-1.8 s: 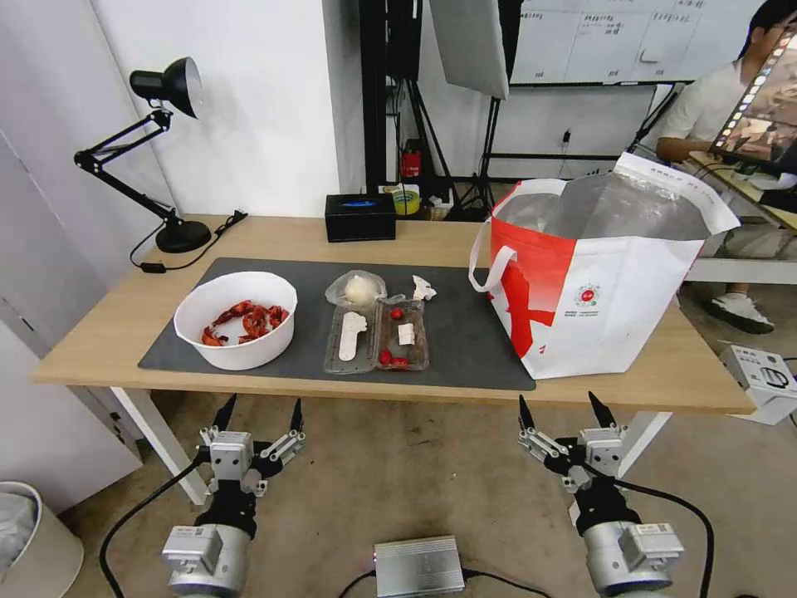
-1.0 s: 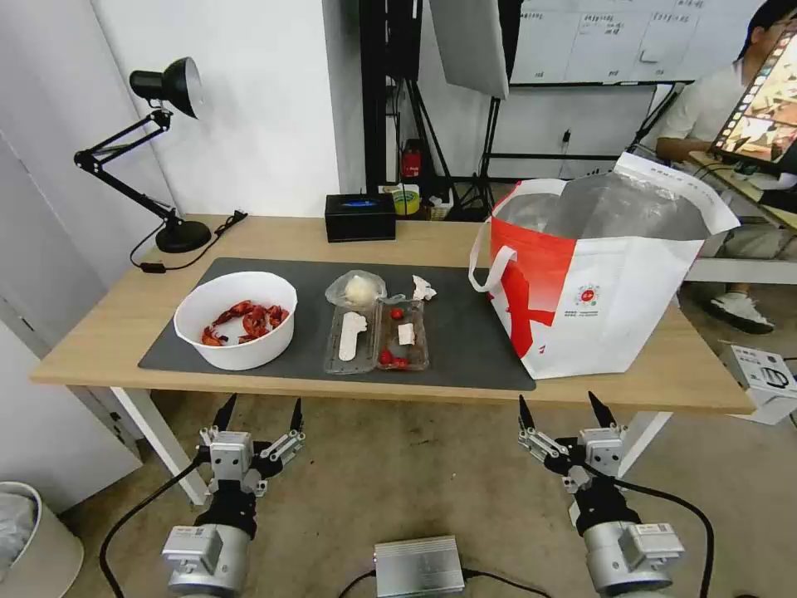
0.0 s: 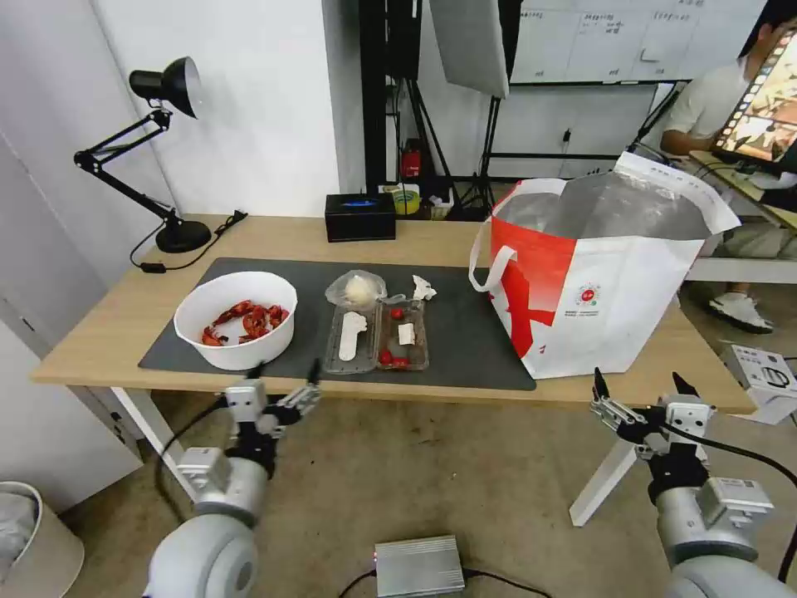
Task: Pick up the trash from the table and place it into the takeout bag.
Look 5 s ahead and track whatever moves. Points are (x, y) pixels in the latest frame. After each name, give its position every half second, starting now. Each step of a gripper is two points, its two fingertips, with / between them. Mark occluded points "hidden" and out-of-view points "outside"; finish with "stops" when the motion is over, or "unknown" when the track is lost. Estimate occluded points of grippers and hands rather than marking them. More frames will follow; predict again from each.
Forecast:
clear plastic clamshell box: (377, 336) (377, 336) (377, 336) (377, 336) (377, 336) (377, 336) (377, 336) (375, 335) (374, 332) (386, 328) (399, 328)
robot's left gripper: (271, 363)/(327, 360) (267, 361)/(322, 357) (258, 363)/(315, 358) (311, 374)/(358, 359) (356, 376)/(393, 343) (358, 377)/(390, 342) (355, 378)/(386, 341) (345, 375)/(375, 339) (341, 365)/(371, 332) (355, 347)/(389, 318) (371, 331)/(411, 318)
robot's right gripper: (676, 378)/(599, 372) (649, 372)/(575, 369) (624, 370)/(553, 370) (626, 371)/(554, 371) (635, 375)/(563, 373) (637, 381)/(565, 377) (641, 383)/(569, 378) (636, 384)/(565, 379) stops

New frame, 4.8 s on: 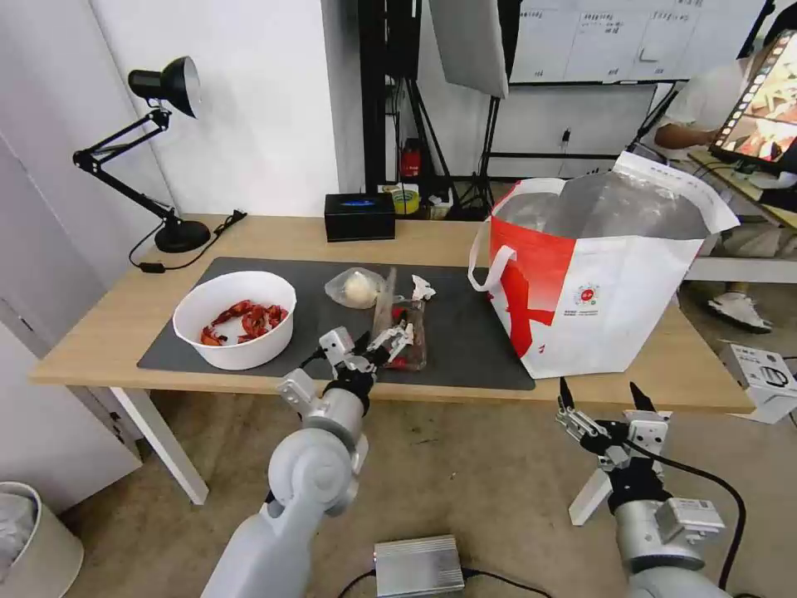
robot's left gripper: (367, 335)/(405, 312) (371, 325)/(401, 325) (383, 331)/(388, 332) (389, 338)/(394, 340) (398, 336)/(403, 339) (399, 338)/(404, 341) (400, 341)/(406, 344) stops
robot's right gripper: (632, 388)/(563, 382) (630, 385)/(562, 378) (582, 357)/(522, 352) (526, 334)/(478, 325) (497, 329)/(459, 311) (477, 325)/(445, 302) (454, 334)/(429, 309) (441, 338)/(416, 312) (434, 343)/(409, 318) (425, 342)/(407, 325) (420, 337)/(417, 334)

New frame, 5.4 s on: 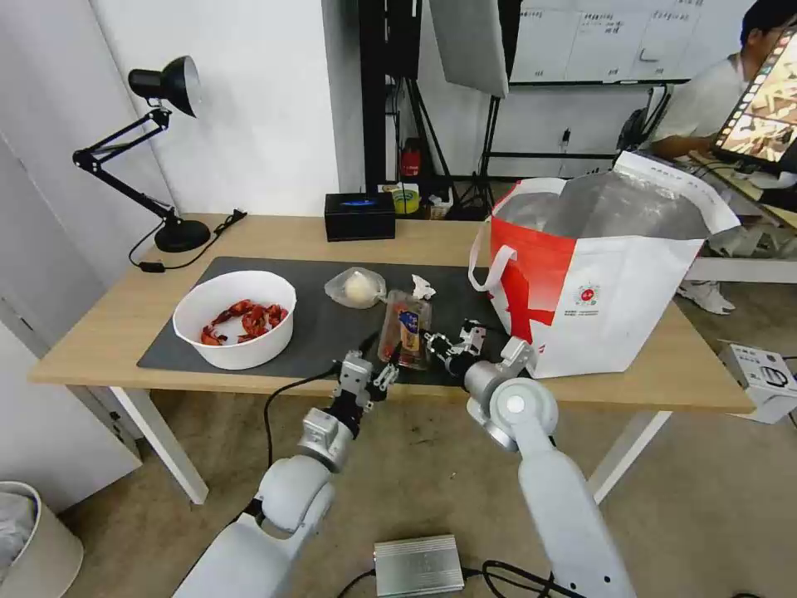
clear plastic clamshell box: (405, 330) (408, 325) (423, 318) (442, 310) (550, 232) (657, 153) (708, 115) (670, 134) (628, 168) (613, 187) hidden
robot's left gripper: (373, 333)/(401, 344) (325, 342)/(376, 351) (320, 350)/(370, 357) (294, 349)/(346, 355) (291, 355)/(342, 362) (294, 358)/(345, 364) (293, 358)/(346, 366) (288, 362)/(342, 369) stops
robot's right gripper: (421, 334)/(421, 334) (423, 322)/(423, 322) (446, 315)/(446, 315) (463, 306)/(463, 306) (543, 248)/(543, 248) (666, 166)/(666, 166) (760, 106)/(760, 105) (682, 153)/(682, 152) (653, 167)/(653, 167) (636, 187)/(636, 187) (633, 206)/(630, 185)

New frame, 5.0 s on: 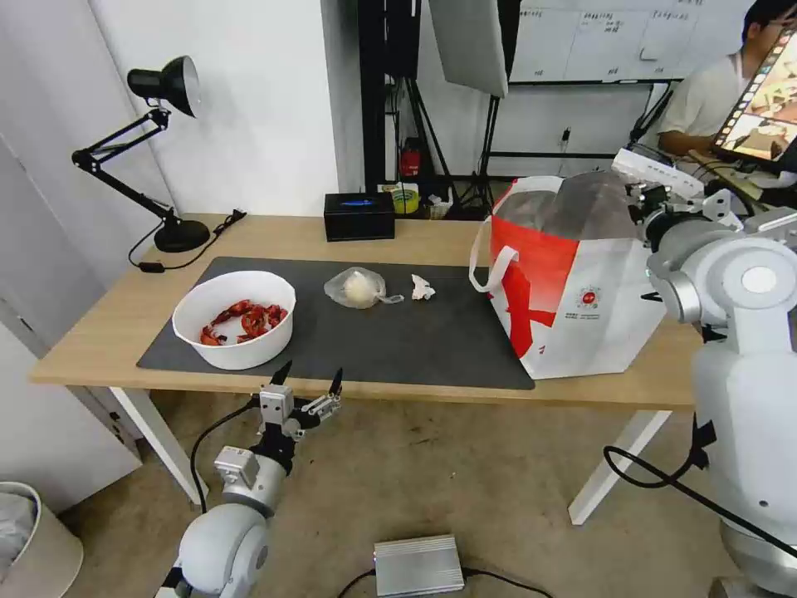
robot's left gripper: (289, 364)/(342, 371) (285, 362)/(338, 369) (279, 363)/(332, 368) (263, 364)/(318, 368) (256, 367)/(311, 369) (255, 367)/(311, 370) (252, 366)/(308, 369) (249, 368)/(305, 370) (247, 372)/(303, 374) (244, 376)/(300, 376) (242, 378)/(297, 377)
robot's right gripper: (633, 206)/(630, 185) (634, 192)/(621, 148) (619, 214)/(568, 202) (601, 278)/(545, 272) (577, 334)/(520, 329) (550, 362)/(493, 359) (548, 366)/(492, 363) (539, 368)/(484, 365) (502, 345)/(449, 348) (476, 317)/(428, 320) (455, 285)/(411, 288)

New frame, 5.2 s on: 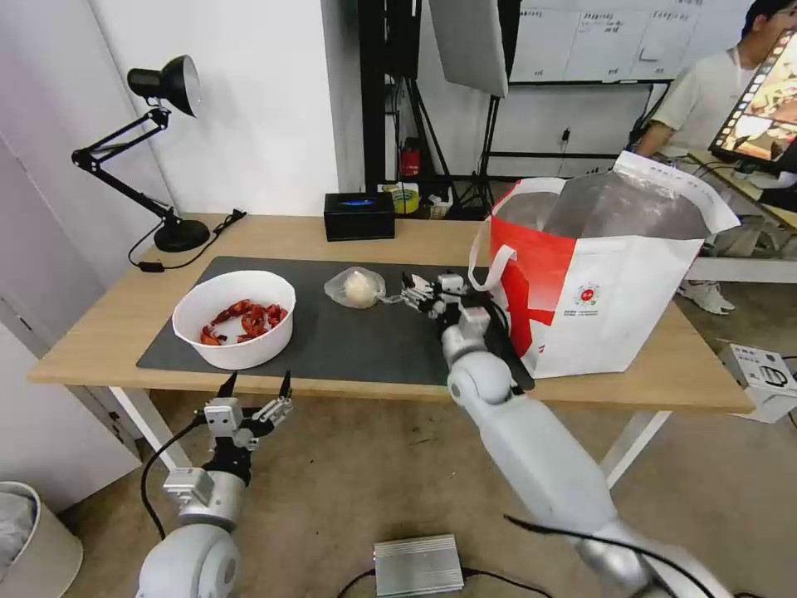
crumpled white tissue: (423, 289) (423, 289) (423, 289) (423, 289) (423, 288) (423, 285) (421, 282) (420, 281) (423, 288) (523, 245) (625, 161)
robot's left gripper: (235, 376)/(290, 374) (234, 372)/(289, 370) (236, 374)/(290, 371) (237, 376)/(291, 373) (242, 379)/(296, 376) (241, 378)/(295, 375) (241, 377)/(294, 375) (233, 379)/(287, 376) (233, 382)/(288, 379) (245, 382)/(299, 380) (255, 382)/(309, 382)
robot's right gripper: (448, 273)/(404, 275) (447, 265)/(405, 265) (448, 275)/(407, 275) (445, 285)/(405, 287) (442, 290)/(415, 290) (428, 294)/(424, 294) (425, 290)/(425, 290) (415, 280)/(415, 280) (433, 295)/(432, 295) (519, 256)/(519, 256) (636, 163)/(635, 163)

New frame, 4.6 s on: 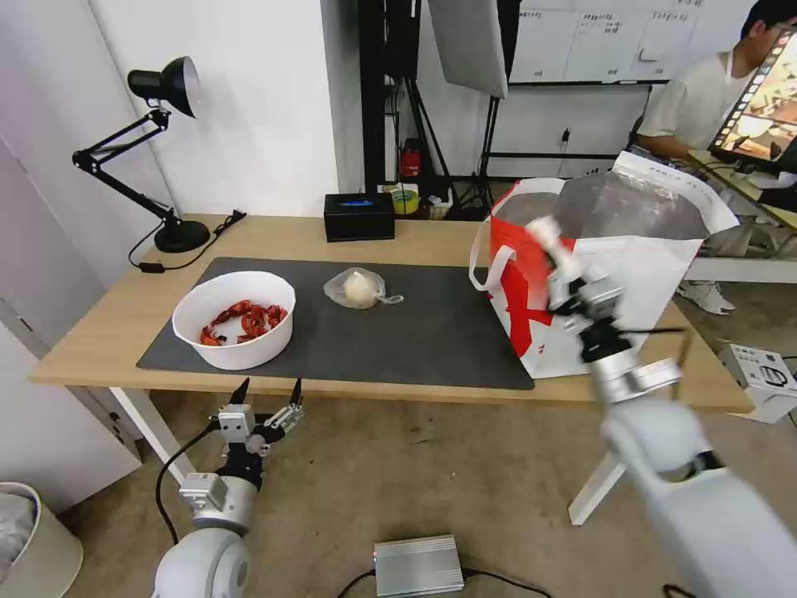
crumpled white tissue: (544, 233) (645, 143) (638, 151) (619, 163) (608, 188) hidden hidden hidden hidden hidden hidden
robot's right gripper: (548, 235)/(547, 235) (646, 152)/(645, 152) (635, 160)/(635, 160) (617, 180)/(617, 180) (610, 201)/(602, 198) (624, 211)/(589, 197) (627, 161)/(574, 151) (611, 173)/(546, 189) (628, 266)/(560, 276) (580, 322)/(518, 327) (543, 358)/(482, 360)

